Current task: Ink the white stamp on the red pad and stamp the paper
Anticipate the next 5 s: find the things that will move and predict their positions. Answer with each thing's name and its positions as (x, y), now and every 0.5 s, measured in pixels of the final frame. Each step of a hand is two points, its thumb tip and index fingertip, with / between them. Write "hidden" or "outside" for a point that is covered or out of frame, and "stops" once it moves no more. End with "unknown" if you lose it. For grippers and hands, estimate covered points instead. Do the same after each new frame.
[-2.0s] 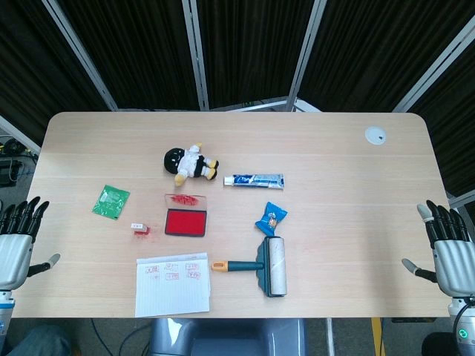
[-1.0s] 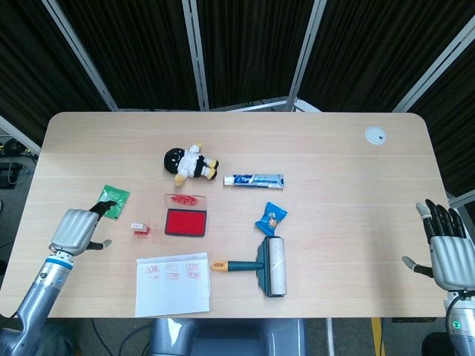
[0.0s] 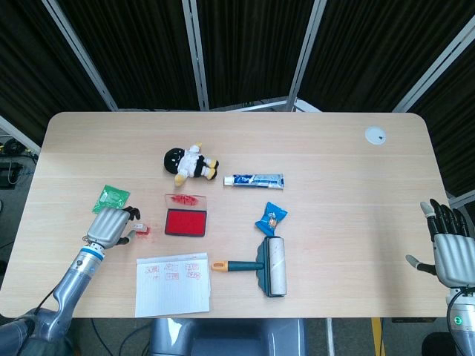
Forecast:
small white stamp: (140, 228) (140, 228) (141, 228) (146, 226) (160, 219) (171, 216) (173, 217) (174, 218) (174, 218) (183, 229) (190, 268)
left robot hand: (135, 231)/(138, 218) (139, 230)/(142, 222) (140, 229)/(142, 224) (143, 227)/(145, 221) (158, 221)/(159, 215) (171, 218)/(172, 212) (174, 219)/(175, 213) (175, 220)/(177, 214) (174, 220)/(175, 214) (183, 232)/(183, 225) (189, 271)/(192, 264)
right robot hand: (407, 256)/(422, 202) (408, 256)/(422, 202) (408, 256)/(423, 202) (409, 255)/(425, 202) (411, 254)/(427, 201) (413, 254)/(430, 201) (414, 253)/(432, 200) stops

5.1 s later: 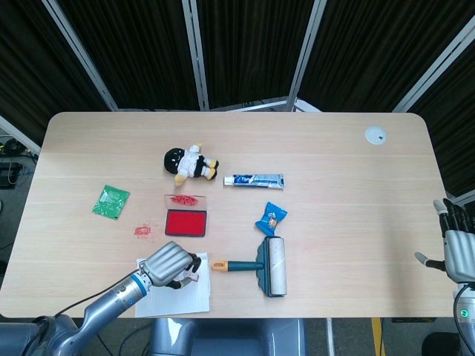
small white stamp: (191, 276) (192, 284) (194, 284) (194, 285) (194, 285) (194, 284) (190, 282) (178, 286) stops
left robot hand: (190, 279)/(194, 271) (192, 288)/(196, 281) (193, 287)/(197, 281) (194, 288)/(197, 282) (194, 289)/(197, 282) (193, 288)/(197, 281) (189, 285)/(193, 279) (178, 290)/(181, 283) stops

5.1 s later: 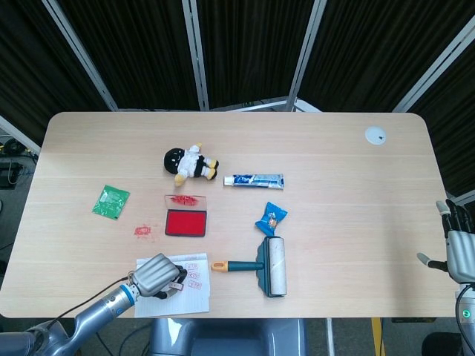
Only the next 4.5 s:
small white stamp: (176, 286) (176, 286) (177, 287) (172, 268) (150, 238) (144, 232) (142, 233) (142, 234) stops
left robot hand: (177, 289)/(180, 283) (176, 290)/(179, 283) (176, 291)/(179, 284) (171, 272)/(174, 265) (150, 242)/(150, 234) (144, 235)/(145, 228) (143, 235)/(144, 229) (143, 237)/(144, 229) (142, 238)/(145, 226) (136, 240)/(143, 217)

